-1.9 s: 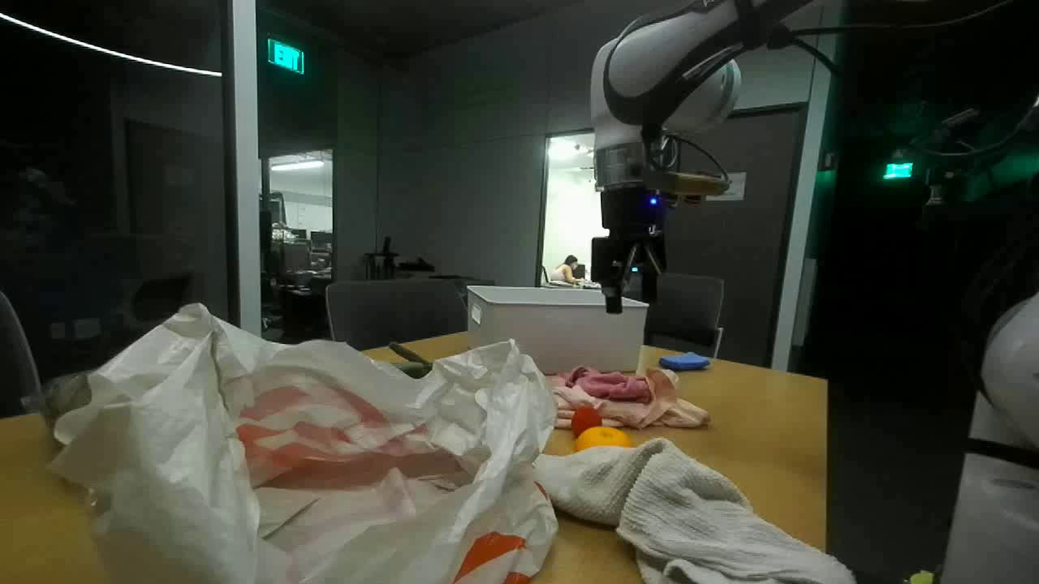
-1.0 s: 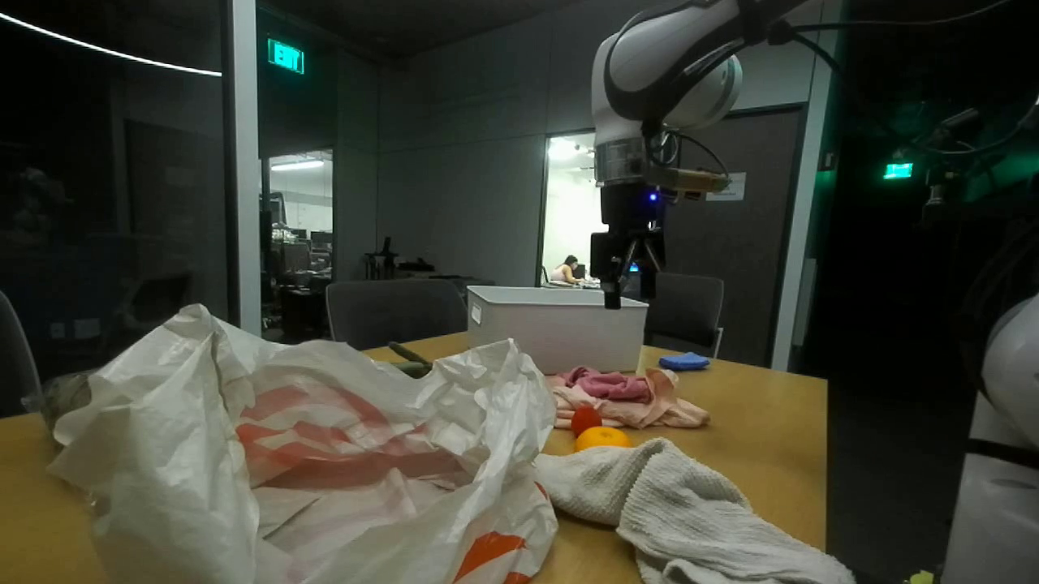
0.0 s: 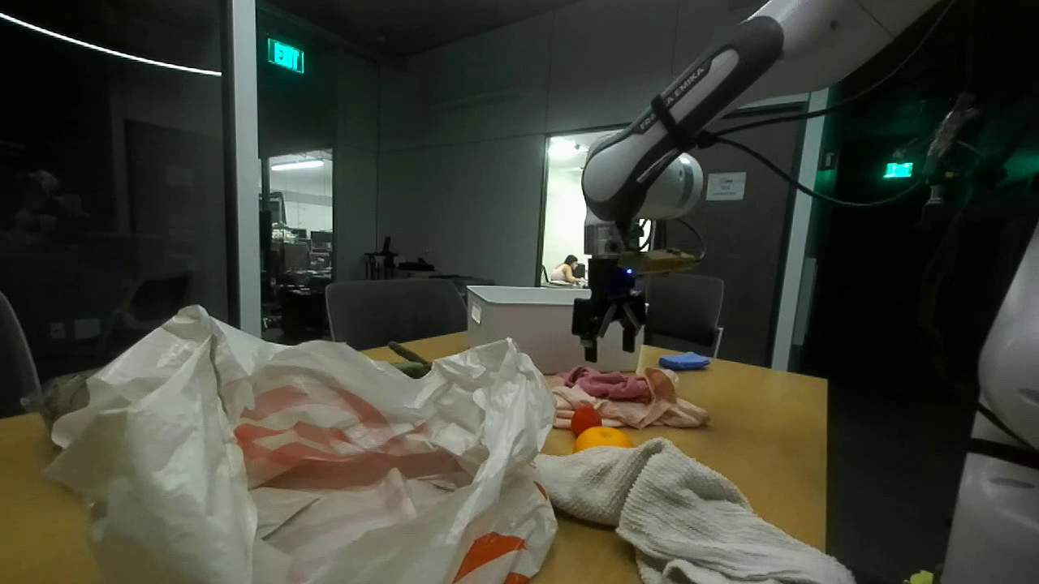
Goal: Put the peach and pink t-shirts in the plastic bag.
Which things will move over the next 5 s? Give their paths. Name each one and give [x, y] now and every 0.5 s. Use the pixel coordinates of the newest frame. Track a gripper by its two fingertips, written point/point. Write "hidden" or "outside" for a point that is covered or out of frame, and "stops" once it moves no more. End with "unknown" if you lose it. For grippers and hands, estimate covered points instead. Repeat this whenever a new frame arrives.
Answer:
pink t-shirt: [609, 384] [608, 386] [604, 383] [604, 361] [604, 338] [590, 322] [567, 311] [544, 299] [518, 307] [467, 311] [417, 337]
gripper: [628, 351]/[594, 361] [619, 376]/[585, 386] [606, 388]/[586, 393] [597, 385]/[593, 386] [597, 338]/[592, 339] [593, 264]/[589, 264] [577, 212]/[574, 211] [526, 262]/[524, 262] [497, 286]/[498, 288] [444, 281]/[445, 284] [398, 312]/[399, 316]

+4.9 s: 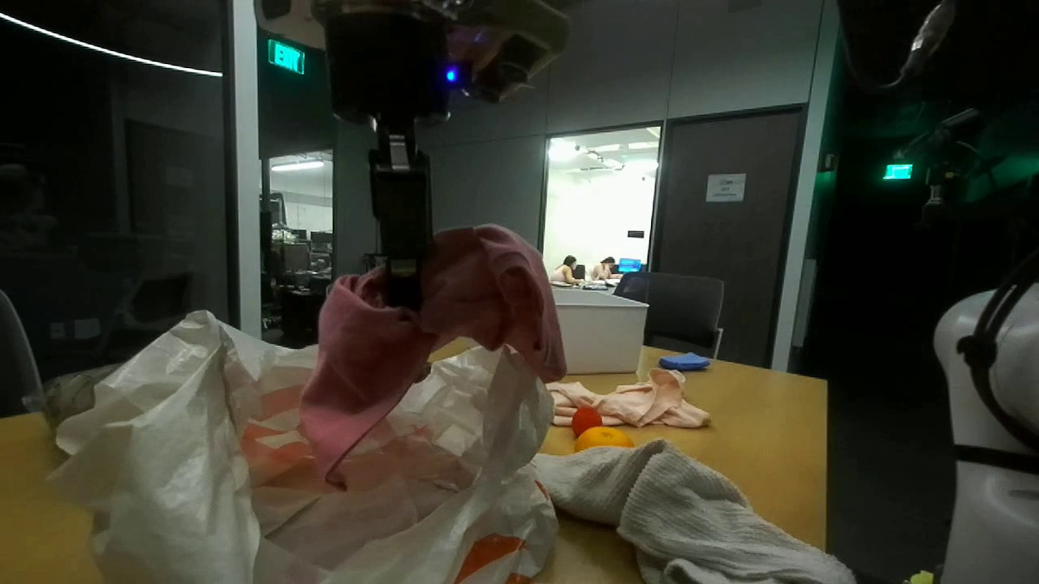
pink t-shirt: [425, 331] [366, 375] [346, 379] [361, 390] [386, 471] [399, 490] stops
gripper: [405, 302]/[405, 306] [340, 373]/[340, 378] [302, 358]/[302, 363] [340, 372]/[339, 375] [386, 459]/[385, 462] [397, 507]/[390, 526] [405, 393]/[371, 422] [464, 225]/[417, 217] [555, 255]/[513, 250] [565, 341]/[524, 345] [583, 372]/[544, 383]

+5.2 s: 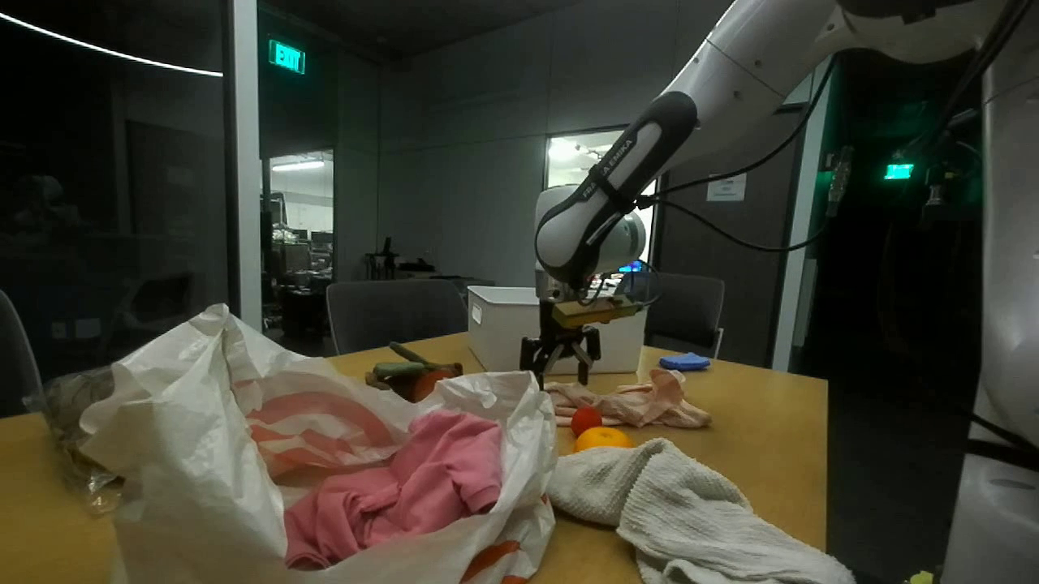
peach t-shirt: [627, 402] [627, 402] [624, 402] [612, 393] [587, 365] [618, 356] [642, 380] [641, 398] [632, 399] stops
gripper: [582, 382]/[542, 394] [574, 391]/[534, 401] [555, 398]/[537, 401] [540, 376]/[535, 377] [551, 312]/[546, 312] [620, 302]/[615, 303] [661, 349]/[656, 350] [652, 387]/[647, 388] [661, 380]/[631, 386] [665, 360]/[616, 364] [647, 386]/[600, 389]

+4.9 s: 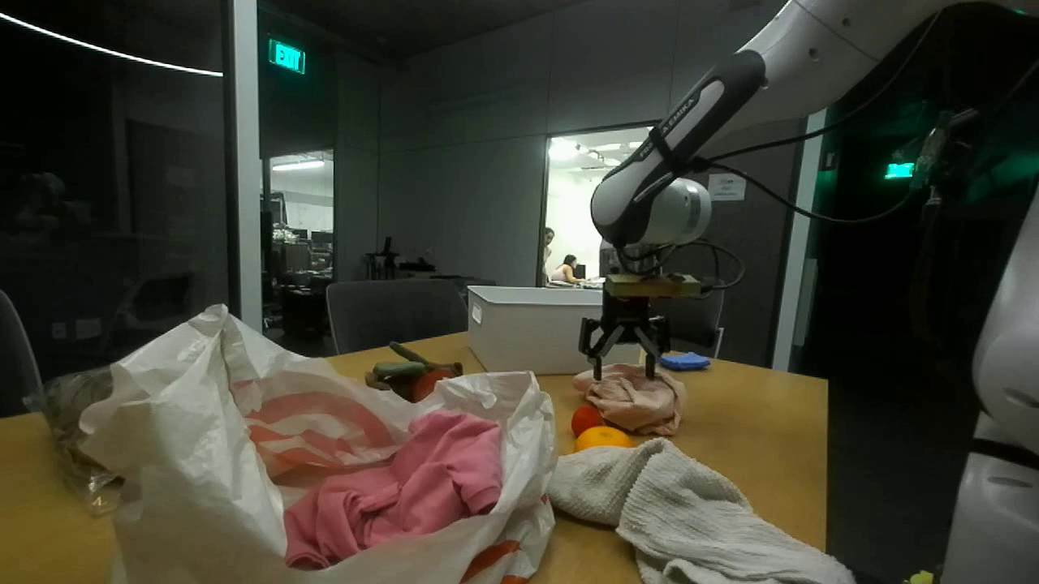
peach t-shirt: [632, 397] [632, 404] [622, 401] [571, 353] [525, 308] [513, 296] [502, 333] [462, 391] [402, 413] [379, 442] [393, 472]
gripper: [649, 377]/[601, 380] [647, 404]/[601, 409] [623, 398]/[604, 400] [582, 367]/[575, 367] [533, 288]/[527, 287] [522, 275]/[516, 274] [532, 311]/[529, 312] [500, 385]/[500, 390] [411, 358]/[410, 364] [366, 406]/[365, 412] [394, 475]/[392, 482]

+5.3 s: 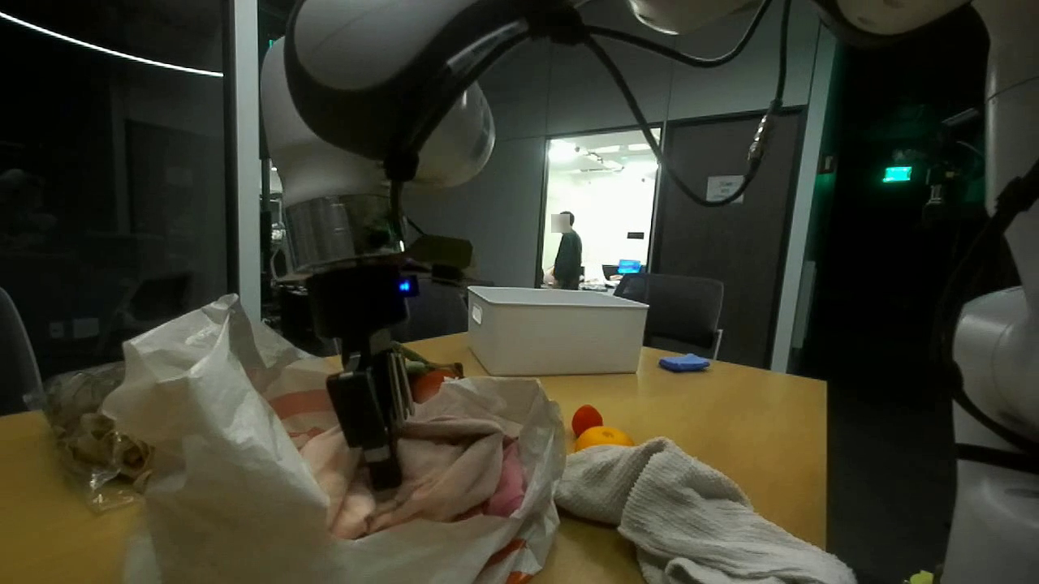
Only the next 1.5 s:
gripper: [400, 465]/[391, 485] [400, 364]/[358, 370] [435, 302]/[383, 297] [477, 285]/[424, 278]

